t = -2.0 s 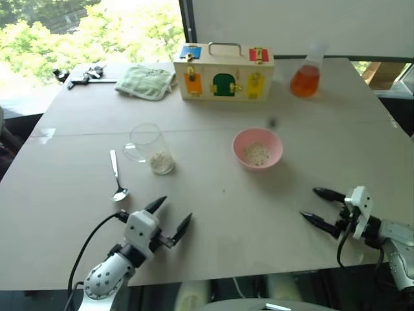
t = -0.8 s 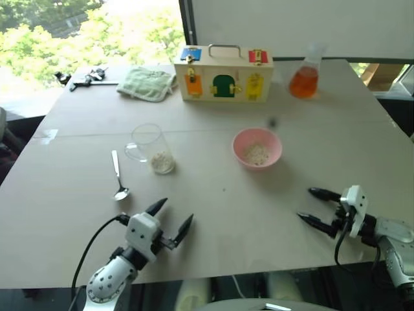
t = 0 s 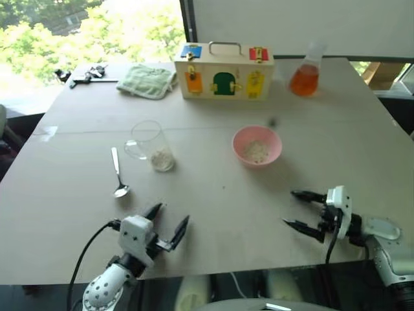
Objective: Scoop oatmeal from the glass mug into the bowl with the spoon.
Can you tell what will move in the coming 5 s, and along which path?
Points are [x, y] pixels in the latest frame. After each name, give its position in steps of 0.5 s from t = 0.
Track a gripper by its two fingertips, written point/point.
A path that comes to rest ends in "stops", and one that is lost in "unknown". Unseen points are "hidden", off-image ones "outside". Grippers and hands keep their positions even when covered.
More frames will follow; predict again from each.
metal spoon: [119, 174] [118, 170] [117, 169] [112, 168] [114, 177] [139, 214] [198, 211] [209, 209] [209, 206] [208, 200] [208, 174]
left gripper: [162, 203]/[190, 215] [125, 169]/[156, 169] [105, 164]/[138, 161] [106, 170]/[124, 168] [113, 182]/[117, 181] [139, 214]/[143, 215] [196, 210]/[200, 212] [208, 208]/[212, 211] [196, 200]/[205, 204] [144, 174]/[173, 184] [123, 159]/[155, 165]
right gripper: [290, 192]/[282, 219] [261, 185]/[255, 220] [248, 179]/[243, 219] [244, 178]/[239, 218] [244, 177]/[237, 216] [248, 177]/[237, 209] [230, 184]/[216, 197] [222, 177]/[211, 180] [222, 173]/[215, 175] [224, 166]/[218, 168] [227, 138]/[219, 140]

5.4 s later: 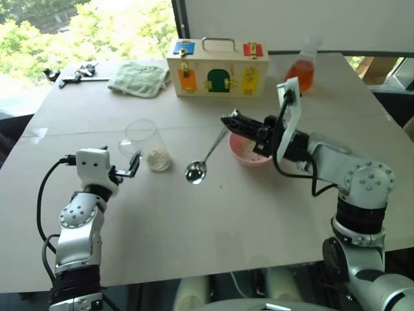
metal spoon: [207, 154] [212, 128] [213, 94] [201, 104] [208, 134] [214, 136] [218, 132] [226, 124] [231, 117] [233, 112] [241, 108]
glass mug: [148, 145] [149, 145] [160, 145] [188, 147] [204, 146] [209, 145] [210, 144] stops
left gripper: [107, 146]/[140, 151] [113, 137]/[135, 145] [137, 132]/[144, 138] [171, 129]/[175, 135] [191, 124]/[193, 130] [196, 121]/[200, 126] [196, 122]/[200, 126] [196, 122]/[200, 125] [194, 122]/[198, 126] [196, 123]/[198, 128] [199, 123]/[201, 129]
right gripper: [228, 115]/[221, 119] [232, 91]/[224, 93] [232, 57]/[224, 59] [207, 69]/[201, 73] [205, 111]/[201, 116] [220, 108]/[214, 112] [233, 102]/[226, 104] [246, 94]/[240, 96] [258, 87]/[252, 89] [262, 85]/[256, 87] [274, 81]/[268, 83]

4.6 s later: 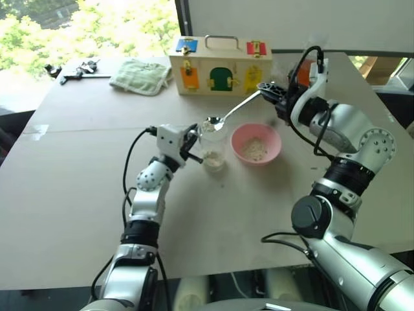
metal spoon: [233, 111] [243, 108] [273, 112] [273, 125] [256, 123] [235, 123] [213, 123] [188, 141] [190, 140] [193, 138] [191, 133]
glass mug: [211, 146] [213, 146] [210, 145] [208, 144] [208, 144] [205, 144] [202, 144] [182, 144] [184, 143] [187, 141] [188, 139]
left gripper: [197, 124]/[199, 128] [199, 123]/[201, 129] [197, 122]/[199, 128] [193, 121]/[197, 127] [192, 122]/[195, 127] [189, 123]/[192, 128] [186, 124]/[189, 130] [163, 126]/[167, 134] [157, 124]/[168, 133] [150, 122]/[169, 132] [145, 118]/[171, 130]
right gripper: [263, 84]/[257, 86] [277, 80]/[271, 82] [304, 86]/[298, 88] [285, 97]/[279, 100] [258, 96]/[253, 101] [241, 93]/[236, 96] [224, 89]/[219, 92] [228, 64]/[209, 71] [239, 68]/[222, 73] [248, 77]/[231, 81] [254, 85]/[239, 87]

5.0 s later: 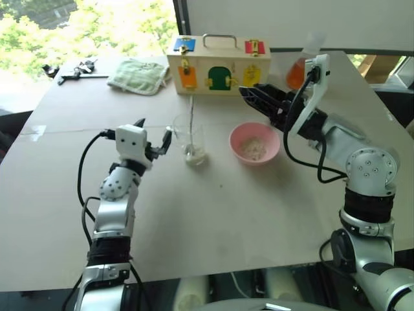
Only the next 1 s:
left gripper: [145, 118]/[171, 130] [148, 126]/[174, 135] [153, 167]/[178, 177]
right gripper: [254, 85]/[239, 87] [256, 91]/[241, 95] [276, 170]/[264, 181]

